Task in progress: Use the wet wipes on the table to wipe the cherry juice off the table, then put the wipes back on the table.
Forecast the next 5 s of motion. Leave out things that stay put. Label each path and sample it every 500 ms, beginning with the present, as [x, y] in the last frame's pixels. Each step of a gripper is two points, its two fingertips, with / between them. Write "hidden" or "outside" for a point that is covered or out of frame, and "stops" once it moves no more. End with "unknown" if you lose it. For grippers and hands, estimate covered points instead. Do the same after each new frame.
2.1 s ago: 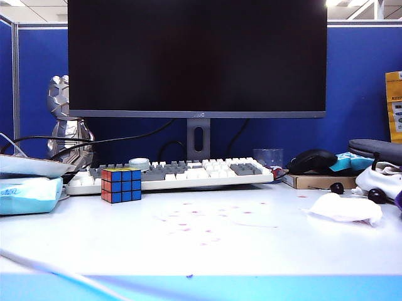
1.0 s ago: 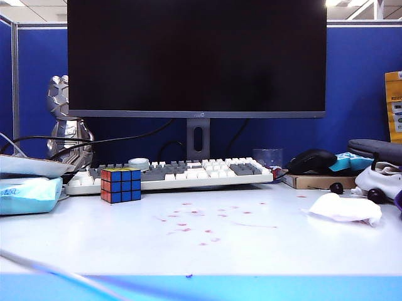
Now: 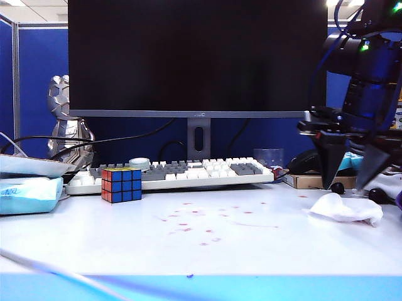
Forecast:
white wet wipe: [345, 209] [346, 210] [347, 210] [308, 218] [246, 227] [214, 220] [176, 236] [234, 231] [180, 228] [216, 214] [165, 211]
robot's right gripper: [322, 186]/[353, 189] [318, 187]/[351, 189] [329, 215]/[357, 215] [324, 216]/[326, 216] [231, 234]/[234, 235] [225, 219]/[227, 218] [169, 245]/[172, 246] [246, 231]/[248, 231] [168, 237]/[170, 237] [230, 216]/[232, 216] [160, 217]/[162, 217]

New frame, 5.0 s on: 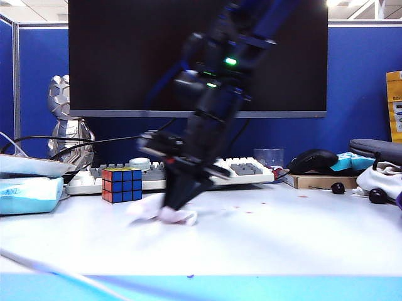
white wet wipe: [163, 211] [183, 212] [177, 204] [179, 200] [207, 198] [250, 201] [251, 203] [262, 198] [255, 198] [295, 193] [320, 192]
robot's right gripper: [162, 216]/[164, 216] [212, 211]/[214, 210] [174, 208]/[175, 208] [203, 198]/[205, 198] [195, 206]/[196, 206] [256, 204]/[258, 204] [259, 212]/[261, 211] [237, 197]/[239, 197] [257, 206]/[258, 205] [329, 198]/[331, 198] [265, 197]/[267, 197]

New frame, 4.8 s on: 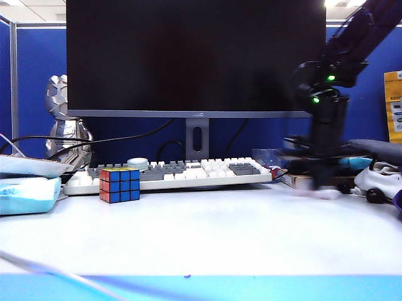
white wet wipe: [316, 191] [326, 193] [319, 198] [268, 208] [244, 207] [220, 205] [208, 201] [199, 196] [122, 205] [111, 202] [102, 201]
robot's right gripper: [316, 197]/[318, 197] [278, 201]/[280, 201] [319, 209]/[321, 209] [263, 221]/[265, 221] [344, 213]/[346, 212] [220, 212]/[222, 213] [297, 210]/[299, 210] [219, 197]/[220, 197] [126, 209]/[128, 209] [141, 200]/[143, 200] [110, 207]/[112, 208]

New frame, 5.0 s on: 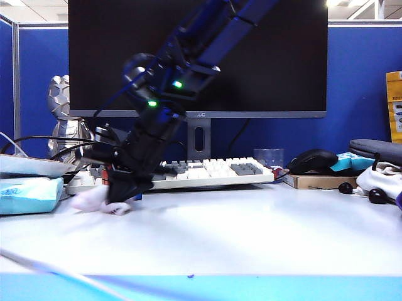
white wet wipe: [101, 201] [113, 199] [127, 195] [96, 206] [80, 96] hidden hidden hidden [303, 87] [300, 144] [286, 206]
robot's right gripper: [109, 208]/[111, 208] [115, 205]/[117, 205] [130, 204]/[132, 204] [84, 214]/[86, 214] [81, 101]/[83, 102] outside outside outside [294, 2]/[296, 2] [288, 161]/[290, 160] [278, 169]/[305, 167]

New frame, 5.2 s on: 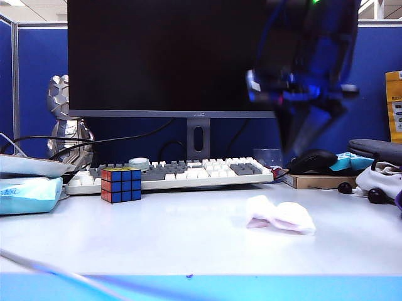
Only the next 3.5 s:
robot's right gripper: [281, 154]/[295, 153] [315, 44]/[317, 44] outside outside outside outside outside outside

